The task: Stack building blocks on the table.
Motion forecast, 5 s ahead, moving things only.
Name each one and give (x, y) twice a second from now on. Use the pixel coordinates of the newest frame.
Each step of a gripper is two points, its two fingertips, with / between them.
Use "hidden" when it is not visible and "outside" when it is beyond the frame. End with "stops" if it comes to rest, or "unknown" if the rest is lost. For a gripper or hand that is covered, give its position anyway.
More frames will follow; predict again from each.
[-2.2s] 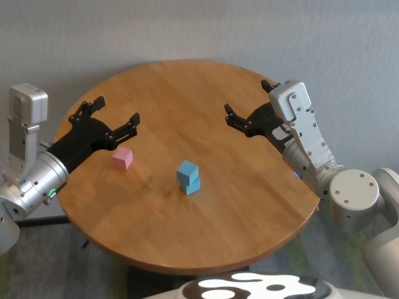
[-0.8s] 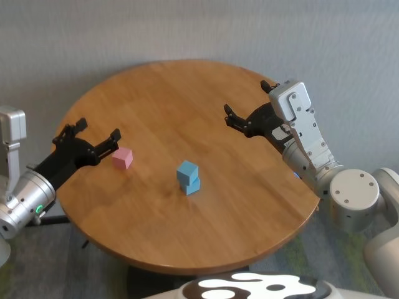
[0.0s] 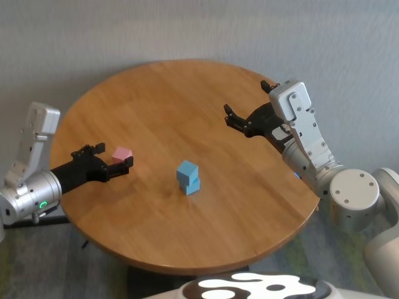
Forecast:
left gripper: (104, 146)/(132, 159) (98, 148)/(125, 165) (99, 148)/(127, 165) (102, 149)/(130, 166) (104, 150)/(131, 167) (105, 150)/(132, 167) (107, 151)/(133, 168) (107, 149)/(133, 165) (107, 146)/(133, 162) (108, 143)/(134, 159) (111, 144)/(136, 159)

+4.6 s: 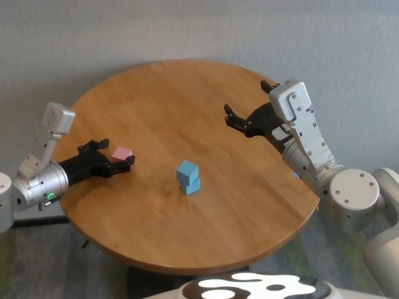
pink cube: (122, 158) (122, 156) (121, 155) (119, 153) (121, 147) (134, 138) (154, 137) (167, 140) (180, 143) (186, 152) (188, 153)
left gripper: (108, 142)/(134, 158) (112, 144)/(137, 159) (113, 144)/(134, 158) (113, 146)/(131, 155) (116, 141)/(132, 149) (129, 132)/(145, 141) (148, 131)/(165, 142) (161, 133)/(177, 145) (175, 136)/(190, 149) (181, 145)/(196, 158) (183, 146)/(198, 159)

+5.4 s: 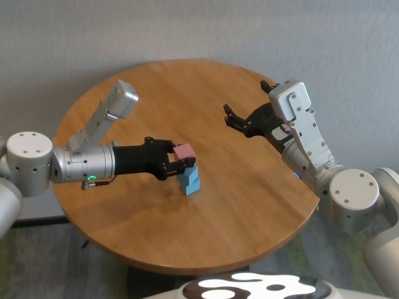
left gripper: (180, 148)/(195, 161) (182, 149)/(196, 163) (182, 149)/(196, 164) (184, 149)/(198, 164) (186, 150)/(200, 164) (186, 151)/(200, 165) (185, 153)/(199, 166) (186, 151)/(200, 168) (187, 148)/(202, 169) (188, 145)/(203, 170) (178, 120)/(198, 147)

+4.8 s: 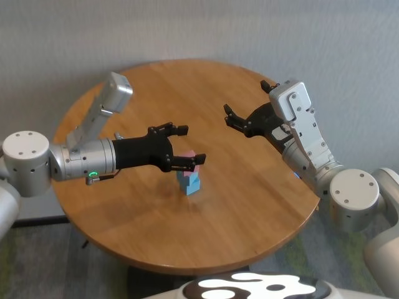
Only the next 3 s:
left gripper: (188, 130)/(205, 158) (163, 105)/(188, 129) (138, 93)/(170, 113) (120, 82)/(155, 103) (107, 78)/(144, 97) (101, 75)/(139, 94) (96, 70)/(136, 89)
right gripper: (226, 106)/(262, 82) (223, 107)/(260, 82) (213, 105)/(249, 82) (213, 108)/(251, 86) (212, 110)/(250, 87) (211, 112)/(250, 88) (213, 114)/(253, 89)

